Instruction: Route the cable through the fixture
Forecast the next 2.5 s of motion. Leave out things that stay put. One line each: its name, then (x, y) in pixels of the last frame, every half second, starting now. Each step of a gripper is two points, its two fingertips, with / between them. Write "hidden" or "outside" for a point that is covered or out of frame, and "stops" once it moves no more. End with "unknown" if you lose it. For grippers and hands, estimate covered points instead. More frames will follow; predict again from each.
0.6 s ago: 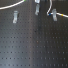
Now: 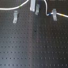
white cable with colored bands: (37, 4) (35, 3) (35, 3) (34, 3) (34, 3) (34, 4)
robot gripper: (31, 10)/(34, 11) (34, 16)/(37, 16) (34, 17)/(37, 17) (34, 18)/(37, 18) (33, 20)/(36, 19) (33, 21)/(36, 20)

